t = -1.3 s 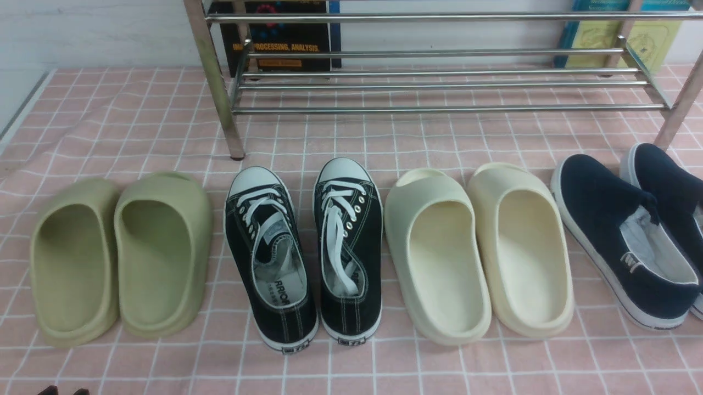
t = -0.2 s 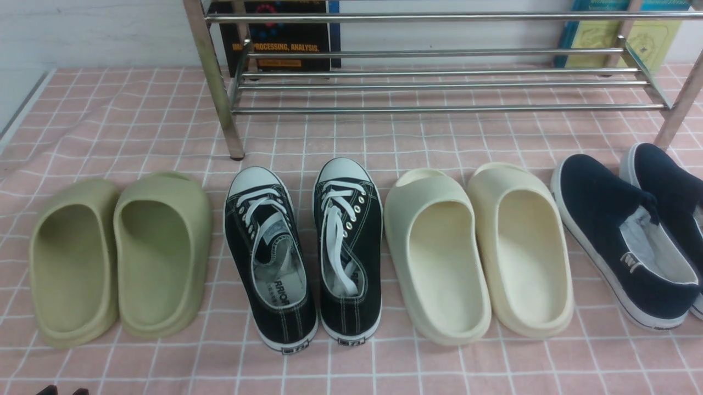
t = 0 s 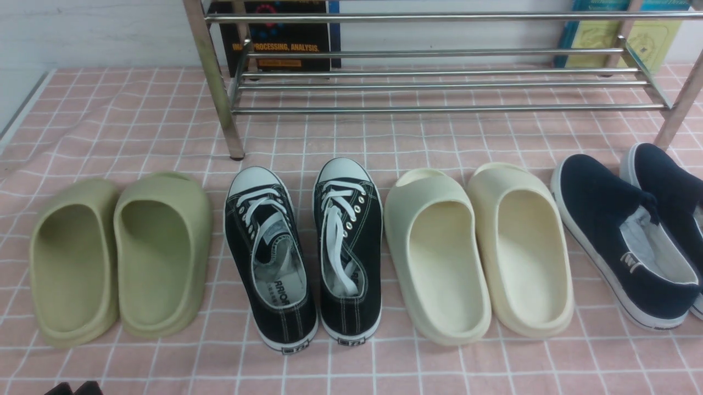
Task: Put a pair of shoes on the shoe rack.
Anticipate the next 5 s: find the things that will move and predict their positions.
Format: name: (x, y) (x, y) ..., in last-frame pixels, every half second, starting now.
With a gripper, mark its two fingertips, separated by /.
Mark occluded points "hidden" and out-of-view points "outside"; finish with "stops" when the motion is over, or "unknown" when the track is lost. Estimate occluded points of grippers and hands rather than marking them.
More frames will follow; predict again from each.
black lace-up sneaker: (271, 259) (271, 259) (271, 259) (271, 259) (271, 259) (271, 259) (267, 259) (263, 155) (291, 103) (295, 82) (297, 88)
robot's left gripper: (61, 393)/outside (47, 346)/(52, 334) outside outside (182, 272)/(188, 273) (237, 282)/(294, 281) (263, 276)/(265, 276) (245, 148)/(246, 148) (288, 91)/(290, 91) (291, 72)/(294, 71) (247, 48)/(286, 44)

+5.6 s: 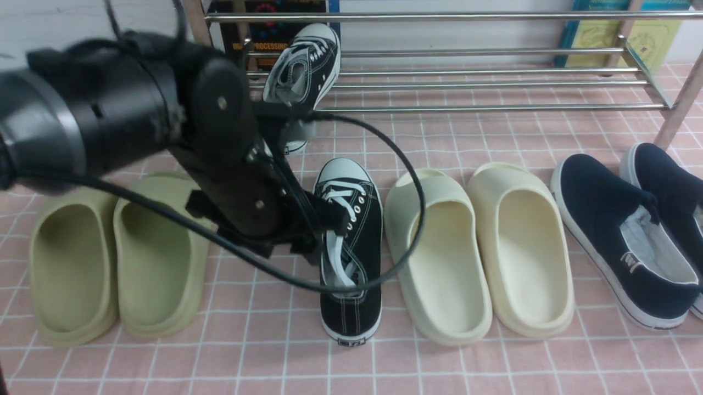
black lace-up sneaker: (348, 251) (348, 251) (357, 182) (364, 123) (365, 109) (366, 94) stops
robot's left gripper: (288, 243)/(332, 249) (326, 287)/(360, 291) (340, 235)/(342, 235) (359, 126)/(360, 126) (361, 87)/(362, 87) (357, 69)/(378, 63) (303, 9)/(311, 9) (287, 144)/(287, 145) (308, 107)/(309, 107) (298, 87)/(298, 87) (348, 155)/(349, 155)

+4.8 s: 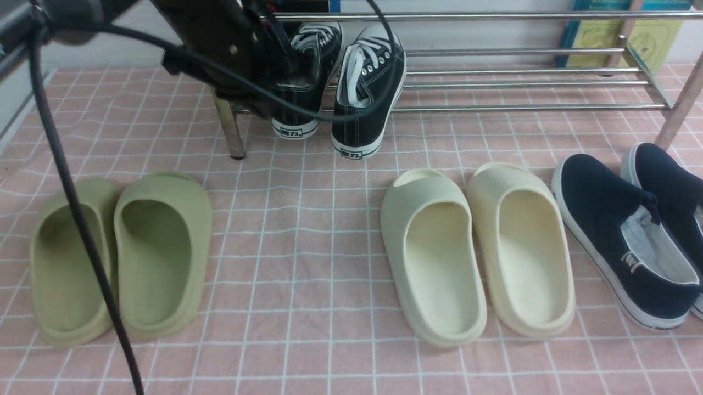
robot's left gripper: (291, 101)/(292, 101) (379, 122)/(380, 122) (375, 92)/(377, 92) outside (48, 72)/(52, 73) outside outside outside outside outside (8, 367)/(10, 367)

